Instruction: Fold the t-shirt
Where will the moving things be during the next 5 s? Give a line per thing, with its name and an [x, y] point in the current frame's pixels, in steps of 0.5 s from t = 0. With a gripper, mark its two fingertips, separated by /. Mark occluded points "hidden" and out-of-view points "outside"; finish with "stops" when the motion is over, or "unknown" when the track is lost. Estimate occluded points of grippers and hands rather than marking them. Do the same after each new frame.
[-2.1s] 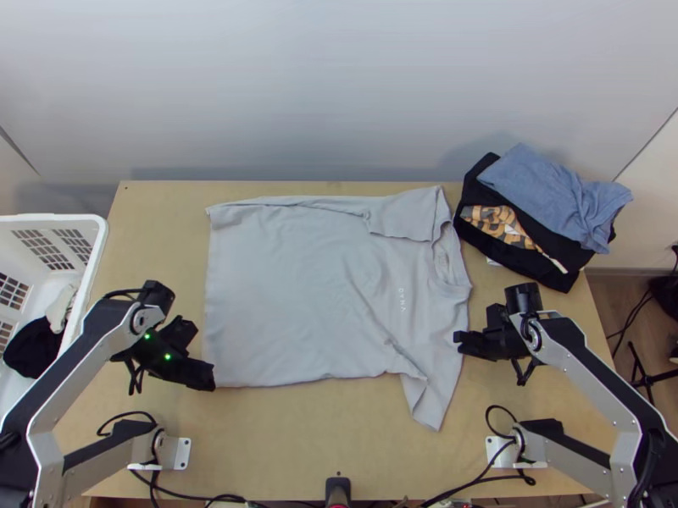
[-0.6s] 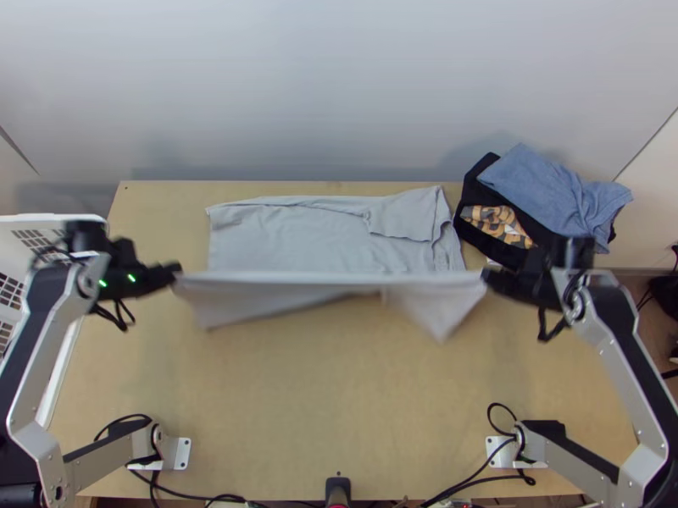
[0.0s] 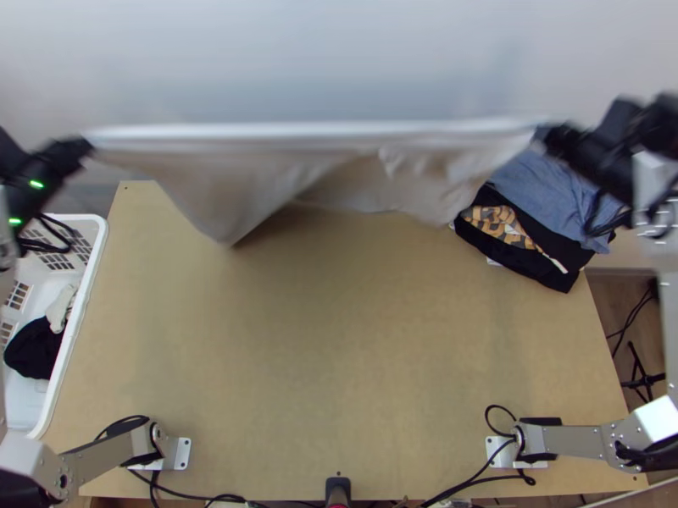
light grey t-shirt: [318, 176] [337, 159] [320, 295] [311, 378] [314, 374] [315, 346] [317, 331] [318, 335] [320, 342] stops
robot's left gripper: [69, 140]/[69, 140] outside outside [108, 267]/[108, 267] [152, 250]/[152, 250] [164, 224]/[164, 224] [174, 222]/[174, 222] [176, 235]/[176, 235] [174, 259]/[174, 259] [180, 294]/[180, 294] [172, 312]/[197, 303]
robot's right gripper: [544, 126]/[544, 126] outside outside [481, 289]/[481, 289] [448, 265]/[448, 265] [441, 233]/[441, 233] [443, 217]/[443, 217] [440, 242]/[440, 242] [447, 262]/[447, 262] [446, 286]/[446, 286] [448, 297]/[459, 302]

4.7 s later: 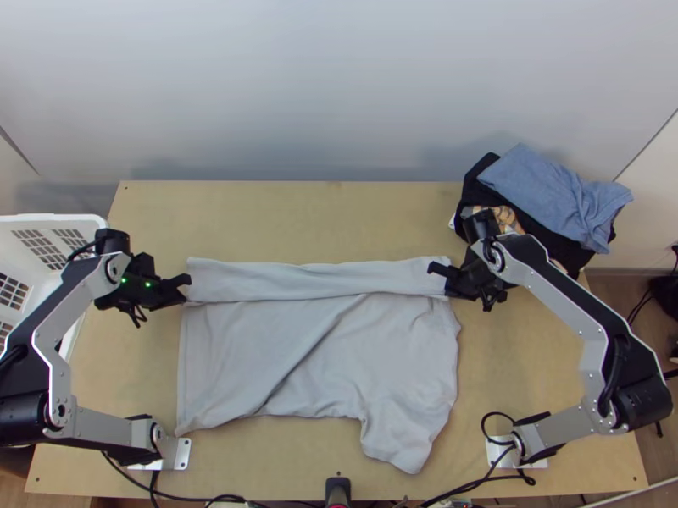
robot's left gripper: [183, 301]/[183, 301] [165, 310]/[195, 301] [153, 331]/[188, 333] [143, 339]/[180, 344] [143, 343]/[179, 349] [144, 377]/[173, 395] [165, 399]/[184, 425] [168, 415]/[181, 441] [181, 425]/[184, 432] [187, 409]/[187, 409] [184, 394]/[184, 394]
robot's right gripper: [447, 294]/[447, 294] [452, 300]/[473, 310] [454, 406]/[479, 413] [444, 426]/[465, 428] [432, 419]/[452, 421] [443, 421]/[443, 421] [445, 419]/[445, 419] [447, 419]/[447, 419] [448, 417]/[448, 417] [453, 398]/[453, 398] [468, 378]/[469, 378]

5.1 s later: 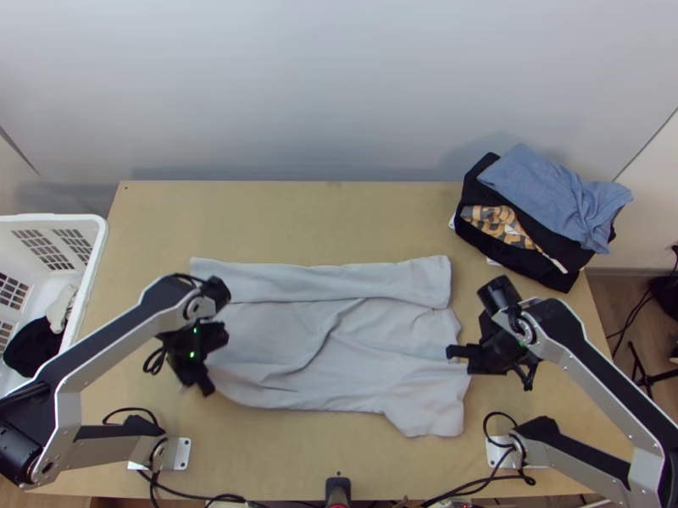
light grey t-shirt: [328, 339] [328, 316] [321, 302] [321, 300] [320, 299] [320, 297] [322, 297] [324, 296] [293, 288] [254, 278] [293, 286]
robot's left gripper: [188, 385]/[188, 385] [192, 314]/[192, 314] [191, 287]/[191, 287] [188, 279]/[191, 281] [164, 271]/[193, 266] [171, 287]/[188, 274] [189, 299]/[207, 289] [228, 301]/[232, 300] [147, 275]/[148, 275] [184, 247]/[185, 247] [288, 270]/[290, 270]
robot's right gripper: [468, 371]/[468, 371] [463, 333]/[463, 333] [452, 280]/[452, 280] [445, 252]/[446, 252] [454, 222]/[494, 227] [451, 249]/[480, 267] [466, 239]/[484, 264] [465, 244]/[482, 269] [460, 260]/[479, 283] [455, 271]/[473, 292] [462, 263]/[480, 283]

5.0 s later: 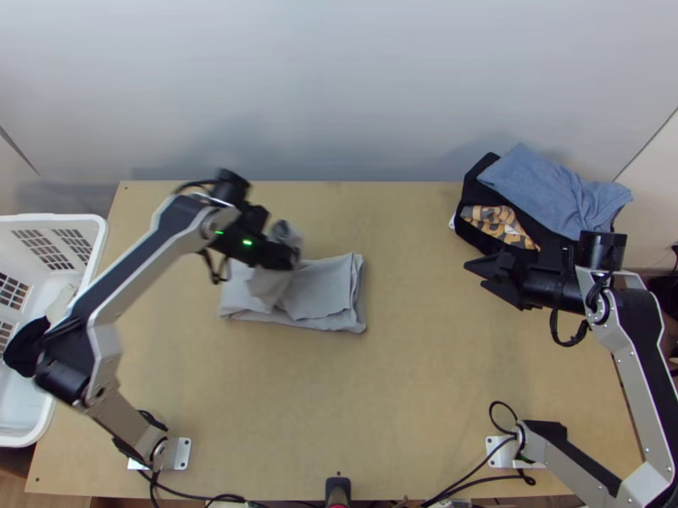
light grey t-shirt: [293, 286] [296, 288] [299, 289] [300, 290] [300, 290] [295, 290] [308, 274] [389, 217] [492, 154] [534, 140] [533, 157]
robot's left gripper: [288, 270]/[290, 270] [328, 278]/[353, 285] [327, 250]/[355, 260] [274, 233]/[303, 239] [246, 233]/[275, 236] [231, 234]/[260, 236] [197, 238]/[227, 239] [183, 245]/[213, 244] stops
robot's right gripper: [462, 263]/[480, 283] [460, 265]/[479, 285] [415, 288]/[441, 301] [363, 284]/[393, 292] [341, 280]/[371, 288] [329, 287]/[357, 293] [308, 282]/[313, 283] [397, 192]/[399, 195] [506, 122]/[506, 125] [549, 114]/[549, 117] [549, 131]/[548, 135]

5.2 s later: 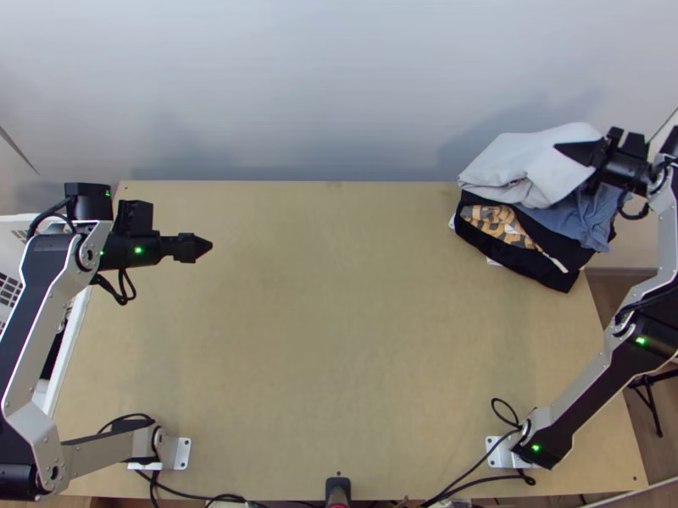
light grey t-shirt: [530, 166] [535, 183] [538, 187] [538, 187] [539, 188] stops
robot's left gripper: [182, 246]/[212, 246] [184, 242]/[214, 243] [183, 242]/[212, 243] [170, 239]/[201, 239] [152, 236]/[184, 236] [151, 237]/[182, 235] [140, 230]/[172, 228] [30, 202]/[84, 195] [1, 286]/[59, 269] [68, 298]/[111, 287] [104, 312]/[141, 301]
robot's right gripper: [552, 145]/[551, 148] [564, 167]/[568, 194] [615, 168]/[646, 195] [555, 146]/[595, 164] [538, 157]/[574, 170] [529, 190]/[565, 198] [562, 137]/[604, 145] [625, 88]/outside [580, 231]/[637, 232] [517, 289]/[565, 285] [491, 305]/[533, 302]

